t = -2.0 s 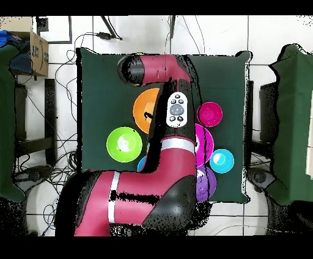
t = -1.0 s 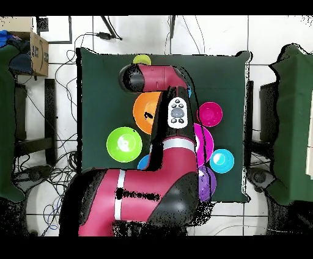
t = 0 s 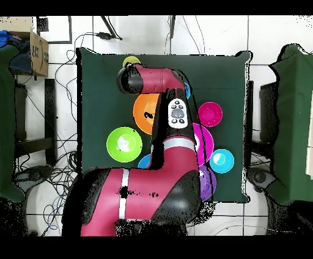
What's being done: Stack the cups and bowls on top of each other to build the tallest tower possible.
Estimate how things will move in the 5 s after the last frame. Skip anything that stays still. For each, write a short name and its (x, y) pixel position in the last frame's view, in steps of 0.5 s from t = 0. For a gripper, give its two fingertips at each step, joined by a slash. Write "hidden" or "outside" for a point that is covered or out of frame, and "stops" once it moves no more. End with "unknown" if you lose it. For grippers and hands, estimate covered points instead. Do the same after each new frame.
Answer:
green cup: (132, 65) (131, 65) hidden hidden hidden (155, 50) (164, 50) (169, 51) (177, 57) (177, 62) (178, 62)
gripper: (141, 67)/(141, 67) (139, 68)/(139, 68) (138, 70)/(138, 70) (140, 63)/(140, 63) (151, 60)/(151, 60) (172, 55)/(172, 55) (179, 53)/(179, 53) (186, 54)/(186, 54) (191, 61)/(191, 61) (189, 66)/(189, 66) (191, 65)/(191, 65)

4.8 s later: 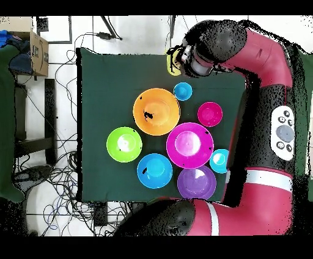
green cup: (178, 62) (180, 61) (180, 60) (181, 66) (185, 72) (190, 77) (188, 80) (186, 81) (184, 82) (184, 85) (184, 87)
gripper: (190, 65)/(190, 65) (193, 64)/(193, 64) (193, 64)/(193, 64) (193, 68)/(193, 68) (196, 77)/(196, 77) (202, 81)/(202, 81) (199, 84)/(199, 84) (195, 85)/(195, 85) (193, 85)/(193, 85) (193, 88)/(193, 88) (193, 90)/(193, 90)

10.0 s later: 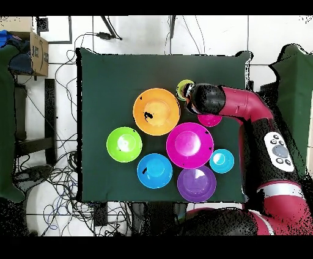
gripper: (195, 91)/(195, 91) (192, 93)/(192, 93) (192, 93)/(192, 93) (191, 93)/(191, 93) (191, 92)/(191, 92) (189, 92)/(190, 92) (183, 91)/(192, 94) (183, 91)/(192, 94) (184, 89)/(193, 92) (184, 86)/(194, 89) (184, 81)/(193, 85)

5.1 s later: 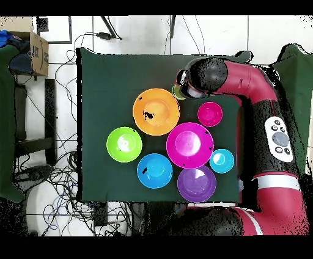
gripper: (185, 80)/(194, 84) (185, 82)/(195, 85) (188, 83)/(199, 87) (202, 96)/(212, 100) (212, 106)/(221, 111) (212, 124)/(221, 128) (213, 136)/(222, 139) (224, 146)/(233, 150) (228, 152)/(237, 156) (222, 151)/(230, 154) (216, 153)/(225, 156)

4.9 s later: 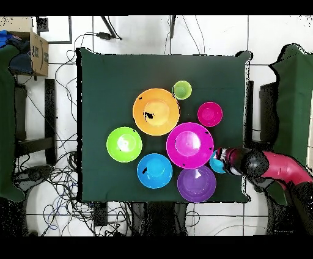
small light blue bowl: (222, 161) (222, 160) (223, 160) (226, 159) stops
gripper: (219, 152)/(227, 155) (215, 154)/(223, 156) (216, 154)/(224, 157) (226, 153)/(234, 156) (231, 151)/(240, 154) (233, 150)/(242, 153) (229, 151)/(238, 154) (224, 154)/(233, 156) (222, 155)/(231, 157) (224, 155)/(233, 157) (229, 156)/(238, 158)

